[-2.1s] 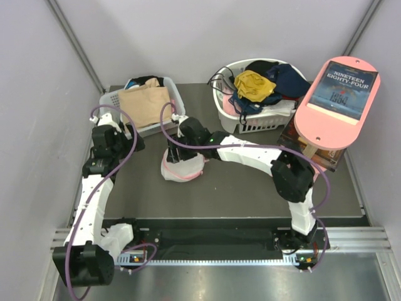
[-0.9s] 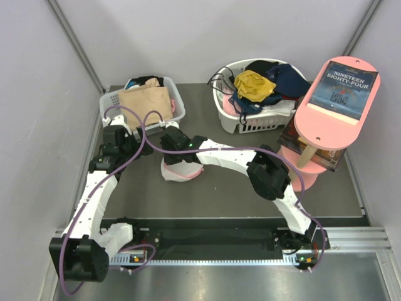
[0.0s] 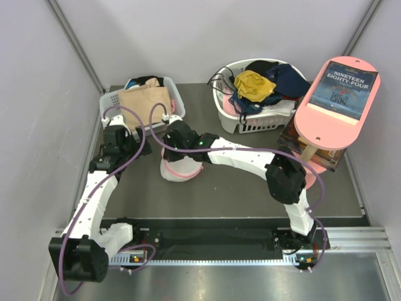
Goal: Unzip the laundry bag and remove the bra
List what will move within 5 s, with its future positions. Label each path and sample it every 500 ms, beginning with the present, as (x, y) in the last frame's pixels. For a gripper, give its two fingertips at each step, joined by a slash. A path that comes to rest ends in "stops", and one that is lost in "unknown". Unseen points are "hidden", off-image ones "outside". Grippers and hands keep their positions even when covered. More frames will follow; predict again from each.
white mesh laundry bag with pink trim: (182, 163) (182, 163) (182, 163) (187, 163) (195, 163) (200, 167) stops
robot's left gripper: (129, 153)/(149, 145) (129, 153)/(149, 146) (141, 152)/(160, 147) (154, 156)/(172, 154) (157, 158)/(174, 156) (156, 158)/(174, 156) (158, 159)/(175, 158) (164, 161)/(173, 161) (169, 162)/(173, 162) (173, 164)/(173, 164) (174, 165)/(174, 165)
robot's right gripper: (164, 157)/(164, 157) (174, 156)/(174, 156) (187, 157)/(187, 157) (214, 155)/(214, 155) (239, 156)/(241, 156) (235, 154)/(248, 154) (188, 158)/(198, 155) (181, 166)/(191, 163) (184, 168)/(195, 165) (185, 165)/(196, 162) (191, 162)/(191, 162)

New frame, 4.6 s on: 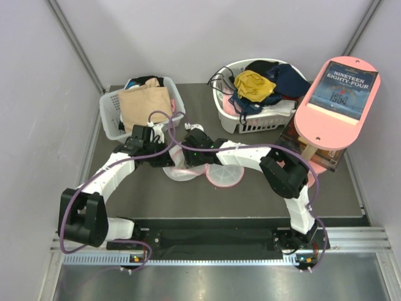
white bra: (185, 163) (185, 163) (185, 164) (192, 160) (198, 156) (201, 152) (215, 116) (238, 74) (258, 76) (263, 83) (263, 83)
robot's right gripper: (186, 164)/(196, 161) (191, 162)/(191, 162) (185, 158)/(185, 158) (196, 155)/(196, 155) (208, 146)/(208, 146) (209, 144)/(209, 144) (221, 108)/(221, 108) (253, 52)/(253, 52) (270, 68)/(272, 68) (262, 62)/(281, 65) (240, 60)/(260, 60)

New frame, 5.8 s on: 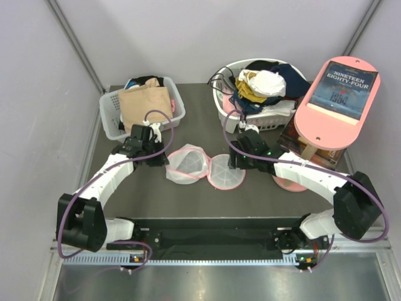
white mesh laundry bag with pink trim: (206, 168) (206, 168) (205, 168) (205, 168) (212, 162) (212, 159) (205, 161) (200, 164) (195, 167) (192, 166) (192, 165)
robot's left gripper: (168, 163)/(168, 163) (168, 163)/(168, 163) (168, 163)/(168, 163) (168, 162)/(168, 162) (176, 157)/(176, 157) (175, 164)/(175, 164) (174, 168)/(174, 168) (177, 167)/(177, 167) (177, 169)/(177, 169) (166, 172)/(176, 167) (154, 174)/(172, 165)
robot's right gripper: (230, 163)/(244, 163) (239, 170)/(249, 171) (240, 172)/(247, 172) (243, 172)/(243, 172) (256, 155)/(256, 155) (257, 149)/(257, 149) (226, 144)/(226, 144) (189, 155)/(189, 155) (177, 167)/(177, 167) (174, 162)/(175, 162) (166, 157)/(182, 155)

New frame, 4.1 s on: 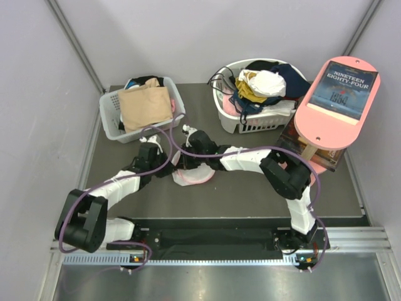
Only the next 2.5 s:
robot's left gripper: (176, 168)/(176, 168) (163, 174)/(176, 168) (153, 171)/(170, 162) (132, 154)/(149, 142) (117, 138)/(136, 127) (119, 137)/(139, 129)
robot's right gripper: (176, 167)/(176, 167) (173, 161)/(176, 160) (168, 155)/(184, 152) (203, 139)/(220, 137) (250, 127)/(272, 127) (256, 133)/(279, 132)

